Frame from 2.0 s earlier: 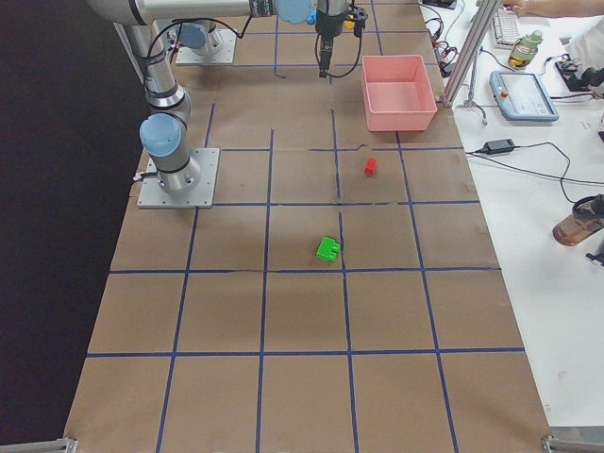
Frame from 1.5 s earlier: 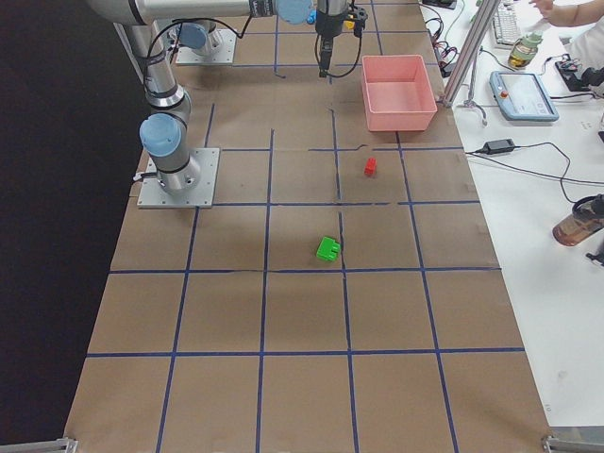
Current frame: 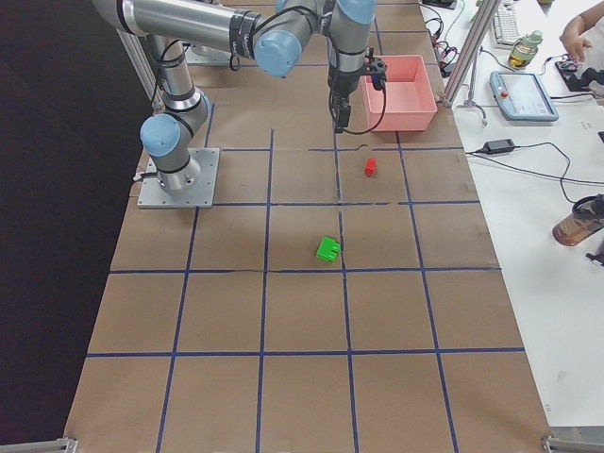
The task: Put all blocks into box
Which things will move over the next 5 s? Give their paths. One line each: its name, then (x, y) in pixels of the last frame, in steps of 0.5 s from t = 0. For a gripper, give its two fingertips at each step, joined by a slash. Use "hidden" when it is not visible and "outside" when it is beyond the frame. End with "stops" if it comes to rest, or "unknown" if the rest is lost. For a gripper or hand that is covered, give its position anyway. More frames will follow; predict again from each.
green block: (328, 249) (328, 249) (328, 249) (328, 249) (328, 249) (329, 249) (329, 249) (350, 213) (374, 172) (393, 132) (393, 97)
blue block: hidden (315, 16) (315, 16) (315, 16) (316, 14) (320, 12) (327, 11) hidden hidden hidden (379, 93)
right gripper: (340, 133)/(339, 126) (346, 196)/(347, 187) (343, 230)/(345, 220) (335, 248)/(338, 238) (329, 258)/(333, 245) (326, 262)/(330, 246) (326, 262)/(331, 246) (349, 224)/(353, 211) (375, 182)/(377, 171) (397, 141)/(397, 131) (397, 107)/(396, 97)
left gripper: outside (325, 5)/(324, 1) (323, 10)/(321, 5) (320, 18)/(318, 11) (320, 19)/(317, 12) (322, 17)/(320, 9) (329, 15)/(327, 8) outside outside outside outside

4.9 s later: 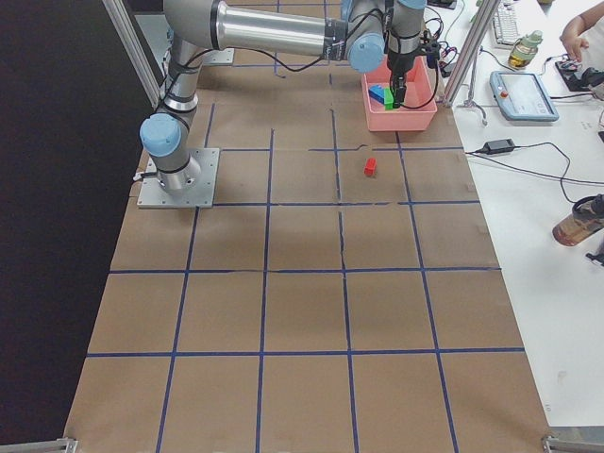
green block: (393, 98) (394, 92) (395, 86) (400, 96) (405, 110) (405, 110) hidden hidden hidden hidden hidden
yellow block: hidden hidden (352, 22) hidden hidden (352, 21) (356, 19) (362, 16) (376, 27) (390, 45) (389, 55)
right gripper: (396, 108)/(396, 98) (398, 100)/(397, 91) (399, 93)/(398, 85) (401, 89)/(400, 80) (401, 93)/(400, 84) (395, 112)/(395, 104) (389, 130)/(390, 122) (383, 145)/(385, 138) (377, 164)/(379, 156) (375, 174)/(376, 165) (375, 173)/(376, 164)
left gripper: outside outside (357, 11)/(357, 5) (356, 12)/(355, 5) (354, 14)/(354, 7) (353, 21)/(352, 13) (356, 23)/(356, 15) (364, 21)/(363, 12) (378, 31)/(378, 22) (389, 47)/(388, 38) (375, 34)/(374, 26)

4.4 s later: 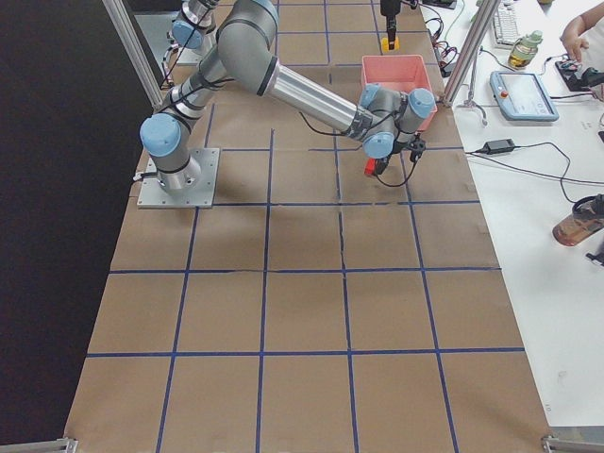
red block: (370, 167) (371, 165) (372, 163) (374, 162) (387, 143) (393, 112) (397, 90) (390, 98) (384, 106) (380, 110) (380, 110)
yellow block: (390, 43) (389, 54) (388, 64) (387, 74) stops
right gripper: (375, 175)/(376, 165) (375, 173)/(376, 164) (375, 172)/(376, 163) (375, 170)/(377, 162) (389, 151)/(389, 144) (395, 120)/(395, 112) (400, 95)/(400, 87) (397, 93)/(397, 85) (394, 91)/(394, 83) (384, 88)/(384, 80) (366, 83)/(366, 77)
left gripper: (392, 49)/(391, 40) (377, 36)/(377, 28) (363, 23)/(362, 16) (348, 10)/(348, 4) outside outside outside outside outside outside outside

